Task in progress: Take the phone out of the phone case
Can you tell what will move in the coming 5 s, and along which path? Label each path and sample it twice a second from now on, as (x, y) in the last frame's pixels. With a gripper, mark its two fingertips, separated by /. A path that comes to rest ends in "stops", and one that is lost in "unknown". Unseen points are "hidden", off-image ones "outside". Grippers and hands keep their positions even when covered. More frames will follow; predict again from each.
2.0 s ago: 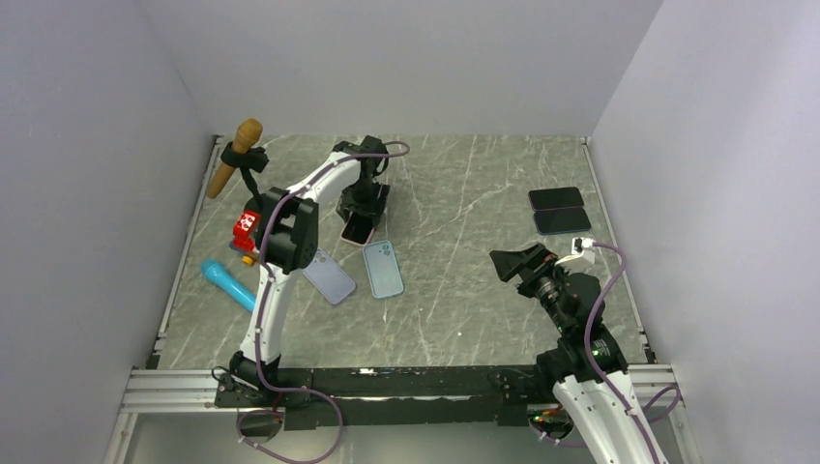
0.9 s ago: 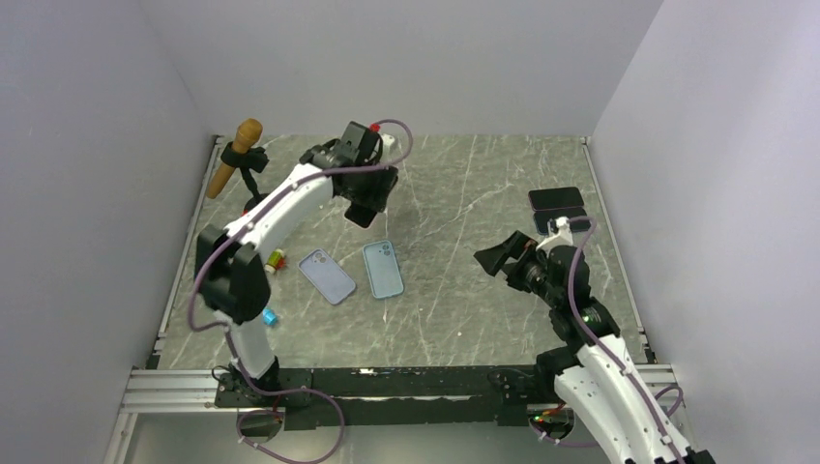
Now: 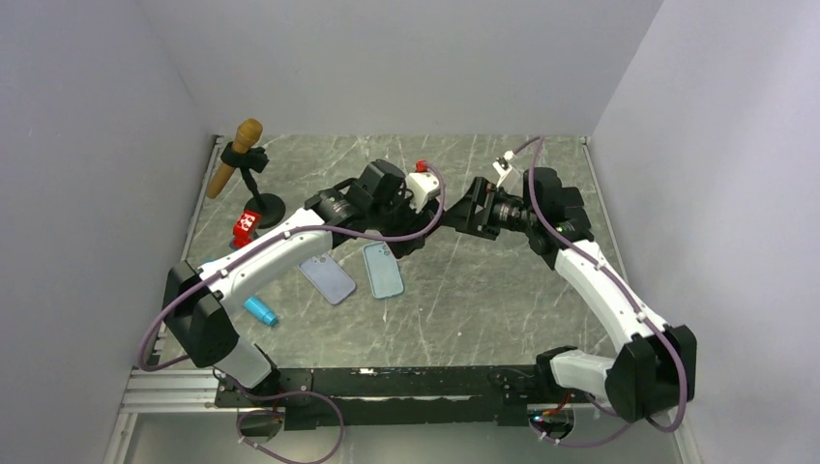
black smartphone: (414, 229) (423, 238) (428, 247) (439, 229) (435, 226) (433, 227) (428, 243) (420, 260) (419, 247) (415, 235) (409, 230)
pink phone case: (414, 229) (423, 238) (428, 247) (439, 229) (435, 226) (433, 227) (428, 243) (420, 260) (419, 247) (415, 235) (409, 230)
robot's left gripper: (404, 221)/(422, 243) (411, 230)/(428, 253) (399, 222)/(426, 249) (383, 220)/(406, 219) (413, 224)/(416, 221) (416, 227)/(417, 227) (410, 243)/(411, 245) (406, 247)/(407, 248) (411, 229)/(410, 229) (417, 208)/(417, 208) (416, 207)/(416, 208)
robot's right gripper: (438, 219)/(456, 227) (432, 220)/(436, 223) (436, 233)/(437, 234) (458, 226)/(457, 227) (454, 220)/(453, 221) (442, 223)/(440, 225) (425, 251)/(432, 243) (421, 261)/(421, 260) (421, 247)/(420, 246) (419, 232)/(419, 232) (425, 249)/(442, 237)

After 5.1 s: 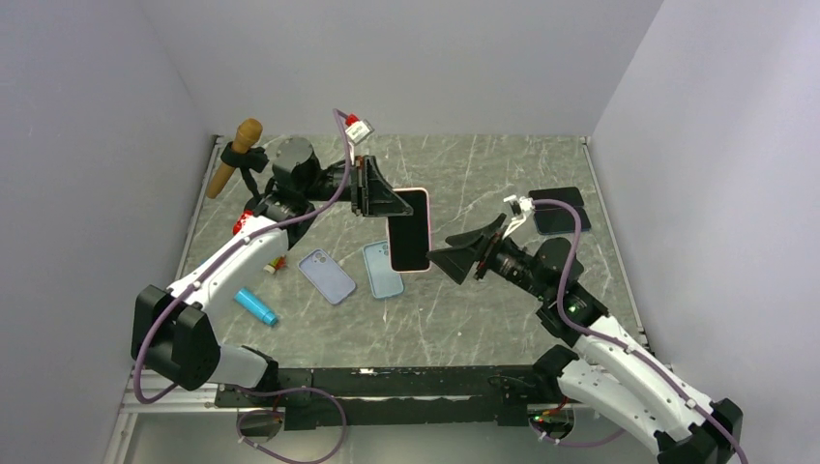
black smartphone: (409, 229) (405, 242) (400, 238) (397, 244) (395, 256) (398, 248) (403, 226) (406, 218) (402, 231) (398, 244) (402, 250)
pink phone case: (409, 229) (405, 242) (400, 238) (397, 244) (395, 256) (398, 247) (404, 224) (406, 217) (402, 230) (398, 242) (402, 249)
robot's left gripper: (414, 209)/(414, 210) (408, 221)/(408, 223) (404, 218)/(403, 219) (404, 223)/(403, 224) (407, 237)/(406, 238) (417, 226)/(416, 226) (418, 201)/(417, 200) (419, 181)/(418, 180) (414, 211)/(414, 209) (412, 216)/(412, 215) (417, 225)/(416, 223)
robot's right gripper: (428, 252)/(446, 239) (418, 279)/(423, 270) (412, 280)/(413, 274) (407, 280)/(407, 279) (405, 299)/(405, 297) (402, 292)/(401, 290) (414, 249)/(415, 247) (429, 249)/(445, 240) (433, 263)/(442, 260) (409, 270)/(413, 268) (401, 267)/(403, 267)

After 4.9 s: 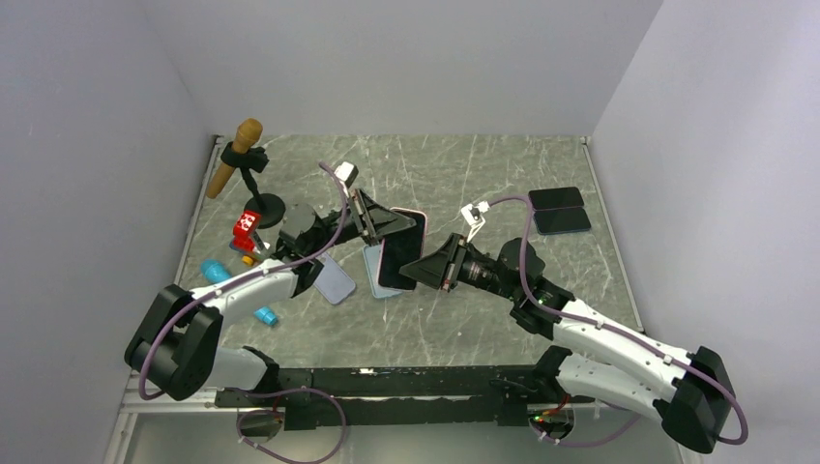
black smartphone: (402, 249) (402, 255) (415, 244) (420, 238) (423, 238) (426, 249) (448, 280) (478, 281) (480, 286) (489, 281) (544, 256)
pink phone case: (402, 247) (402, 254) (415, 242) (420, 237) (422, 236) (425, 240) (419, 234) (431, 246) (428, 253) stops
robot's left gripper: (416, 223)/(416, 222) (416, 228)/(415, 227) (410, 243)/(403, 244) (402, 262)/(393, 271) (404, 267)/(398, 273) (414, 259)/(414, 259) (410, 240)/(411, 239) (430, 259)/(431, 258) (418, 269)/(435, 254) (389, 256)/(411, 244) (346, 181)/(377, 192)
robot's right gripper: (401, 267)/(404, 266) (402, 271)/(402, 271) (412, 262)/(412, 262) (419, 255)/(418, 255) (421, 256)/(420, 256) (421, 260)/(420, 260) (440, 309)/(440, 310) (475, 297)/(475, 297) (476, 299)/(477, 300) (476, 294)/(478, 295) (532, 259)/(532, 261)

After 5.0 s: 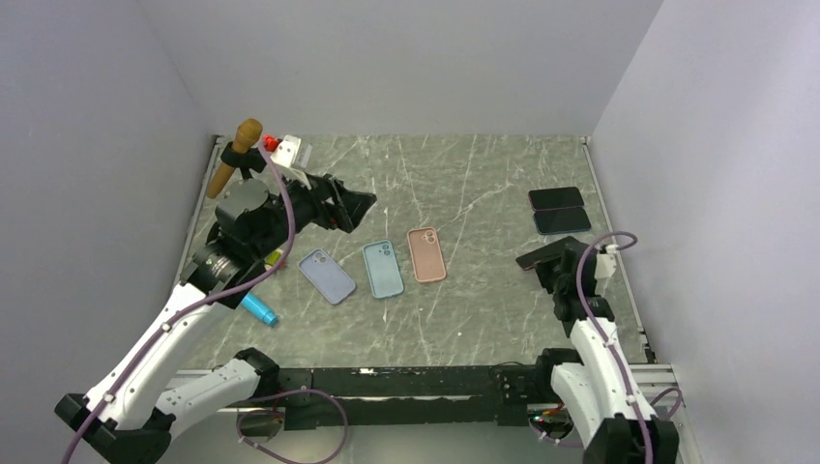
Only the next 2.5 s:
black smartphone: (548, 254) (567, 256) (569, 240) stops
robot's left gripper: (343, 182)/(374, 194) (341, 187)/(372, 202) (343, 191)/(372, 204) (346, 191)/(373, 203) (344, 191)/(371, 201) (314, 206)/(344, 216)
robot's right gripper: (537, 258)/(538, 260) (560, 262)/(560, 263) (558, 240)/(559, 251) (556, 246)/(564, 278) (538, 250)/(558, 275) (542, 226)/(572, 239)

